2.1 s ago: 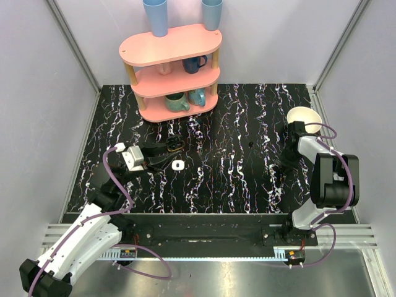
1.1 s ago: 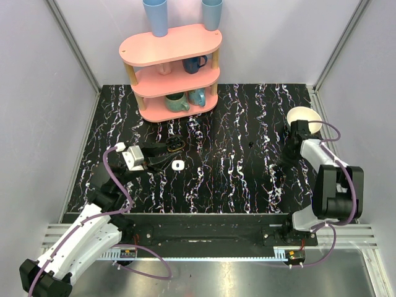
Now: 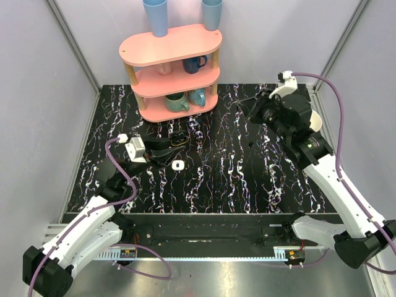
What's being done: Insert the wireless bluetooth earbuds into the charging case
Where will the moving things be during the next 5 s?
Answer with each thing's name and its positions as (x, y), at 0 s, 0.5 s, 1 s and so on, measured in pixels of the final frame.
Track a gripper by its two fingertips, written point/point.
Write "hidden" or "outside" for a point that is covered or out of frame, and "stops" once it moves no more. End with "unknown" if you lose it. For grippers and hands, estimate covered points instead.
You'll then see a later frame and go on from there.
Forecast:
black charging case: (179, 138) (178, 132) (178, 130) (176, 128) (175, 127) (174, 125) stops
black earbud: (238, 106) (204, 109) (186, 118) (176, 124) (173, 126) (170, 127) (170, 125) (171, 123) (170, 123) (170, 123) hidden
left gripper: (179, 139)/(185, 147) (179, 134)/(185, 141) (179, 131)/(185, 137) (177, 129)/(184, 135) (176, 128)/(182, 134) (174, 127)/(180, 133) (172, 126)/(179, 132) stops
right gripper: (237, 102)/(238, 106) (205, 105)/(205, 108) (186, 114)/(186, 117) (176, 121)/(176, 124) (172, 123)/(173, 126) (169, 125)/(170, 127) (170, 122)/(170, 125) stops

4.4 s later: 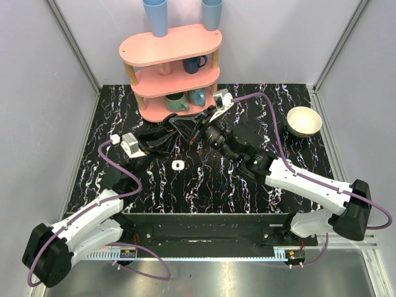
black charging case: (171, 123) (172, 123) (173, 123) (173, 123) (173, 124) (173, 125) (173, 125) (172, 126) (167, 129) (163, 132) (161, 134)
left gripper: (171, 125)/(177, 131) (172, 125)/(177, 131) (172, 125)/(178, 132) (173, 126)/(178, 132) (173, 127)/(178, 133) (173, 128)/(178, 134) (173, 128)/(178, 134) (173, 129)/(178, 134) (168, 131)/(176, 135) (164, 134)/(172, 137) (162, 136)/(170, 139)
right gripper: (170, 119)/(170, 122) (169, 120)/(169, 123) (169, 121)/(169, 124) (168, 122)/(168, 124) (169, 123)/(169, 126) (169, 125)/(169, 127) (169, 126)/(169, 128) (168, 125)/(169, 129) (183, 122)/(184, 126) (225, 124)/(230, 128) (243, 139)/(254, 141)

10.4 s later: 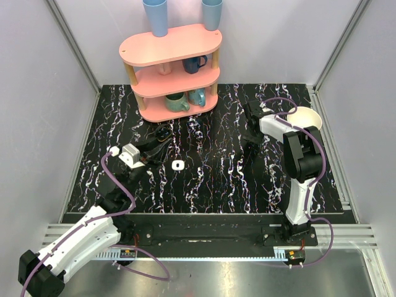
black charging case: (163, 132) (163, 132) (163, 132) (163, 132) (164, 132) (167, 130) (172, 128) stops
black earbud: (251, 145) (251, 145) (251, 145) (250, 145) hidden hidden (203, 113) (193, 117) (176, 124) stops
left gripper: (164, 135)/(172, 139) (164, 135)/(172, 139) (164, 135)/(172, 139) (164, 135)/(172, 139) (164, 134)/(172, 138) (168, 132)/(176, 136) (173, 130)/(181, 135) (175, 128)/(183, 134) stops
right gripper: (248, 144)/(253, 146) (249, 144)/(253, 146) (249, 144)/(252, 145) (248, 144)/(251, 146) (240, 133)/(244, 135) (232, 119)/(234, 121) (212, 113)/(212, 116) (192, 115)/(192, 118) (176, 121)/(176, 124) stops

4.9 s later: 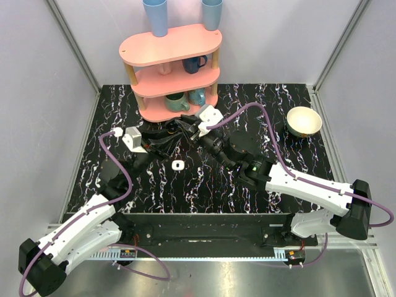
black charging case: (174, 126) (174, 126) (173, 125) (172, 125) (171, 124) (170, 125) (171, 137) (177, 146) (184, 150) stops
black earbud: hidden hidden hidden hidden hidden hidden (170, 144) (175, 150) (181, 153) stops
black earbud: (176, 122) (175, 123) (175, 124) hidden hidden hidden (176, 141) (181, 147) (188, 151) stops
left gripper: (176, 128)/(183, 133) (175, 128)/(182, 133) (175, 128)/(182, 133) (173, 128)/(180, 133) (173, 127)/(179, 132) (172, 127)/(179, 132) (172, 138)/(179, 144) (177, 146)/(183, 154) (184, 149)/(190, 158) stops
right gripper: (176, 119)/(175, 121) (176, 120)/(175, 123) (177, 120)/(174, 124) (183, 117)/(175, 127) (187, 115)/(176, 127) (206, 107)/(188, 119) (207, 106)/(205, 127) (200, 102)/(210, 126) (185, 106)/(198, 124) (175, 111)/(189, 125) (173, 117)/(188, 130)

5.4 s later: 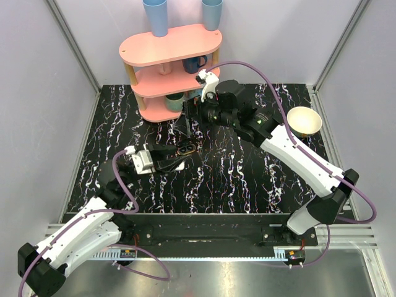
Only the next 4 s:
black charging case: (186, 147) (184, 140) (200, 146) (211, 157) (215, 163) stops
left gripper: (185, 146)/(191, 155) (185, 137)/(190, 145) (200, 143)/(203, 150) (214, 155)/(215, 161) (218, 161)/(218, 166) (219, 160)/(219, 169) (210, 156)/(212, 167) (202, 144)/(195, 156) (186, 139)/(181, 153)
right gripper: (174, 126)/(189, 137) (181, 124)/(194, 135) (218, 112)/(222, 126) (235, 112)/(236, 126) (229, 117)/(232, 129) (225, 120)/(230, 130) (225, 120)/(230, 129) (250, 112)/(250, 126) (269, 113)/(266, 126)

